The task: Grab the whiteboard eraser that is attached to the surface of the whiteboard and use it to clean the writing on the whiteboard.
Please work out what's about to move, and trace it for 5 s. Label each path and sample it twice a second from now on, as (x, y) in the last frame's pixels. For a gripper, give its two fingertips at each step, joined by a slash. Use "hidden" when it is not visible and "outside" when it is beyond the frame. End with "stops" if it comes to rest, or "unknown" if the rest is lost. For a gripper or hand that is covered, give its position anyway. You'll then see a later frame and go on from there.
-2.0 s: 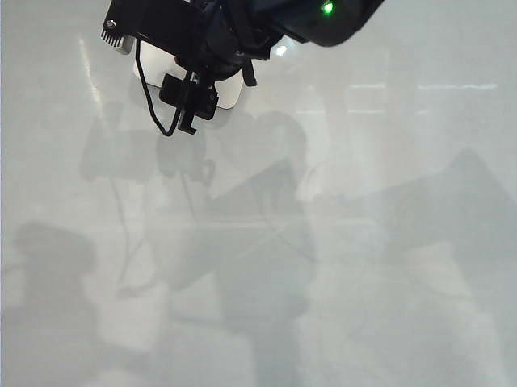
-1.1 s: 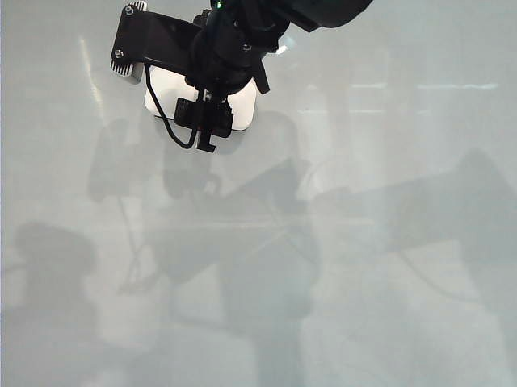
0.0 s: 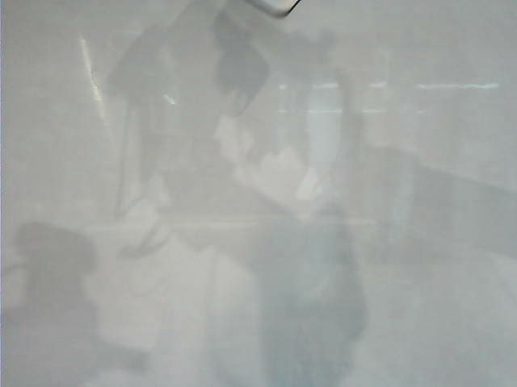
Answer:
white whiteboard eraser: (267, 0) hidden hidden hidden (515, 69) (479, 83) (433, 94) (429, 94) (423, 98) stops
robot's right gripper: outside outside outside outside outside (455, 60)/(506, 62) (412, 87)/(456, 81) (413, 84)/(456, 79) (401, 96)/(442, 91) (393, 100)/(444, 93) (395, 104)/(453, 95)

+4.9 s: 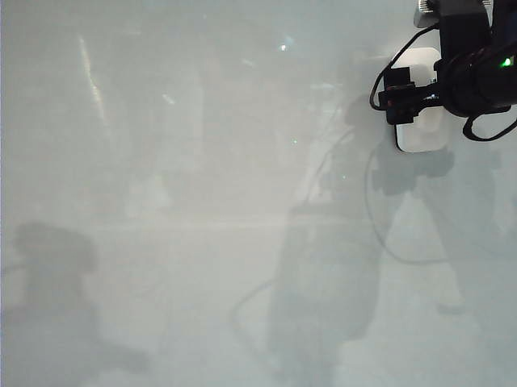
robot's right gripper: (392, 101)/(449, 94) (465, 69)/(487, 68) (510, 54)/(512, 54) outside outside outside outside stops

